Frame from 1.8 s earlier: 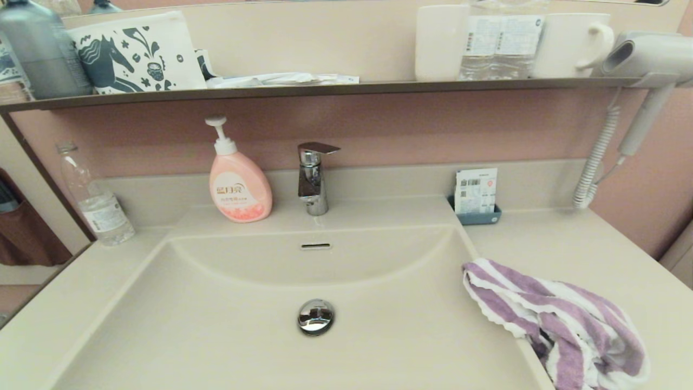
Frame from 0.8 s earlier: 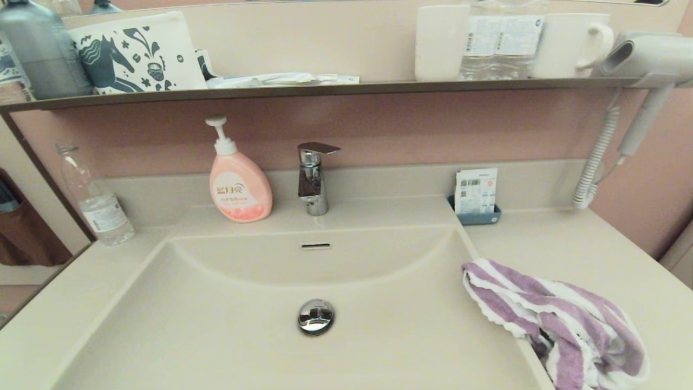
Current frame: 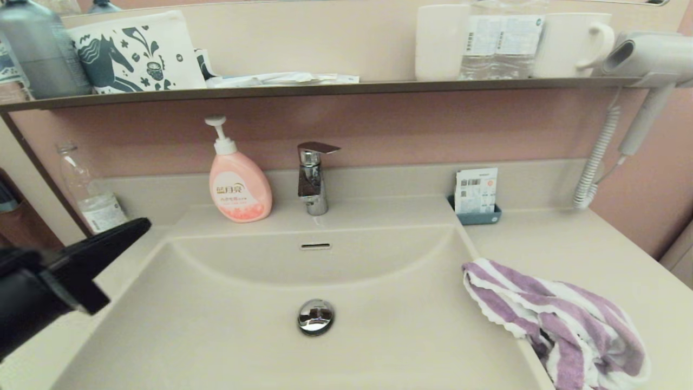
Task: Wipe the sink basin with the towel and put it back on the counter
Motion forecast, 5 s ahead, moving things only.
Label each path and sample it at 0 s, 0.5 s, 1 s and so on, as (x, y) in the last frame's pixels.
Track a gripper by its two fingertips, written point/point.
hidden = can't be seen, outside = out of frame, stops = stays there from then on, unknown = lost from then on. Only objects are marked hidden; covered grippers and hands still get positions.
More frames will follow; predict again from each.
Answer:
robot's left gripper: (149, 224)/(150, 224) (258, 193)/(259, 193) (311, 183)/(312, 183) (346, 162)/(347, 162) (352, 164)/(353, 164) (335, 153)/(336, 153) (328, 137)/(329, 137) (325, 156)/(325, 156) (293, 146)/(294, 146) (290, 114)/(291, 114) (319, 116)/(320, 116)

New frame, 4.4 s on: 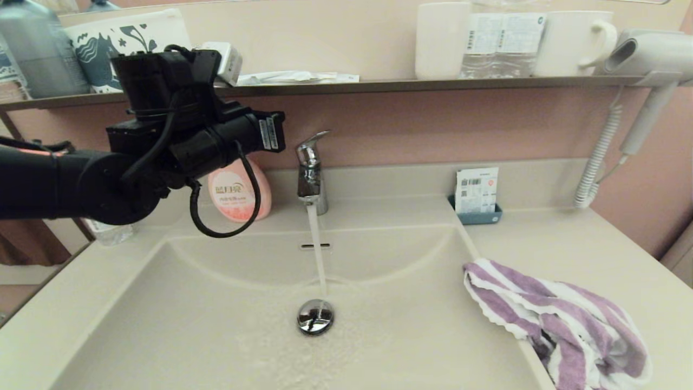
robot's left gripper: (284, 115)/(285, 115) (314, 111)/(315, 111) (322, 125)/(322, 125) (325, 151)/(326, 151) (301, 142)/(302, 142) (213, 136)/(214, 137) outside outside outside outside outside

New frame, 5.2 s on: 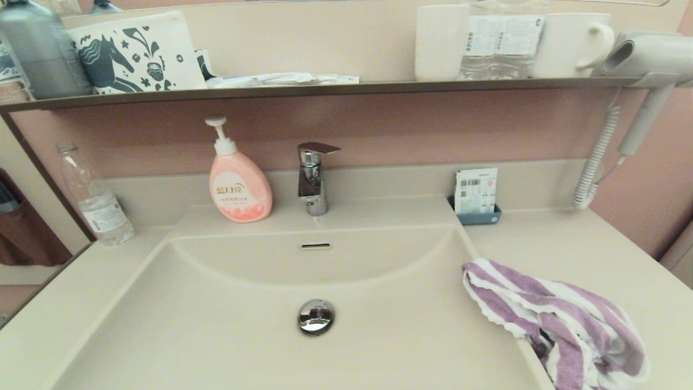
purple and white striped towel: (563, 325) (563, 325) (563, 325) (563, 325) (563, 325) (560, 326) (557, 327) (569, 311) (597, 276) (531, 279) (449, 289)
robot's right gripper: outside outside outside (642, 294)/(665, 291) (599, 326)/(631, 305) (566, 317)/(603, 296) (533, 333)/(567, 311) (563, 333)/(570, 328) (608, 241)/(610, 241) (615, 105)/(615, 107) (438, 217)/(441, 217)

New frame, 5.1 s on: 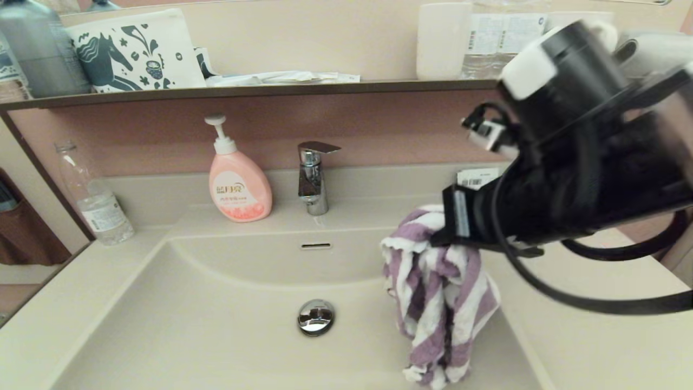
purple and white striped towel: (439, 290) (419, 352) (374, 357) (303, 368) (244, 357) (242, 333) (264, 319) (300, 314) (337, 324) (325, 347) (265, 361)
robot's right gripper: (426, 234)/(429, 234) (413, 328)/(416, 328) (377, 369)/(379, 368) outside (249, 364)/(251, 364) (255, 306)/(257, 306) (287, 284)/(288, 284) (333, 282)/(335, 282) (386, 309)/(387, 309) (384, 363)/(385, 363) (293, 378)/(295, 377)

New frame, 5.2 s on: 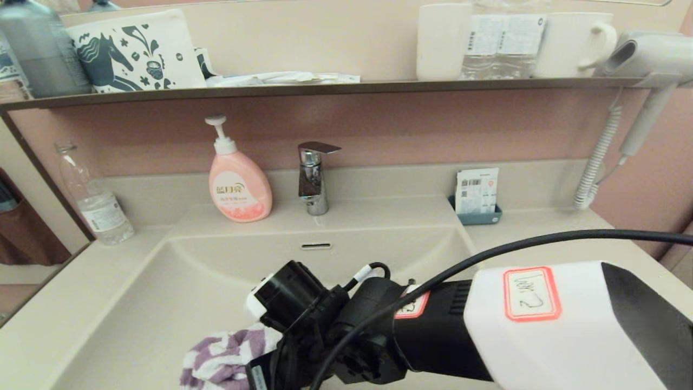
purple and white striped towel: (233, 364) (212, 345) (225, 327) (246, 321) (254, 314) (262, 307) (276, 301) (291, 296) (324, 284) (371, 274) (398, 274)
robot's right gripper: (259, 375)/(261, 374) (239, 328)/(241, 327) (258, 280)/(259, 279) (289, 269)/(291, 268) (290, 255)/(291, 254) (292, 246)/(293, 245) (312, 237)/(313, 237) (330, 238)/(331, 237) (355, 235)/(356, 235) (405, 225)/(406, 224) (435, 221)/(437, 221)

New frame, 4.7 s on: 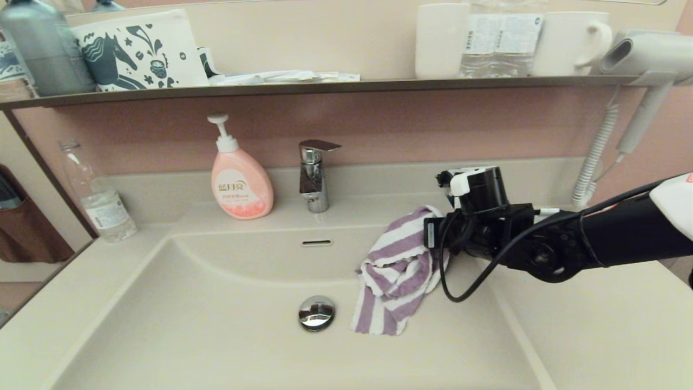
purple and white striped towel: (398, 271) (397, 277) (400, 288) (403, 300) (406, 312) (516, 283) (626, 253) (637, 278) (648, 303) (653, 323) (635, 322)
robot's right gripper: (427, 219)/(428, 219) (419, 229)/(421, 229) (336, 239)/(337, 238) (346, 268)/(348, 268) (437, 300)/(439, 299) (554, 314)/(557, 313) (670, 183)/(673, 184) outside outside (642, 267)/(645, 268) (576, 290)/(582, 292)

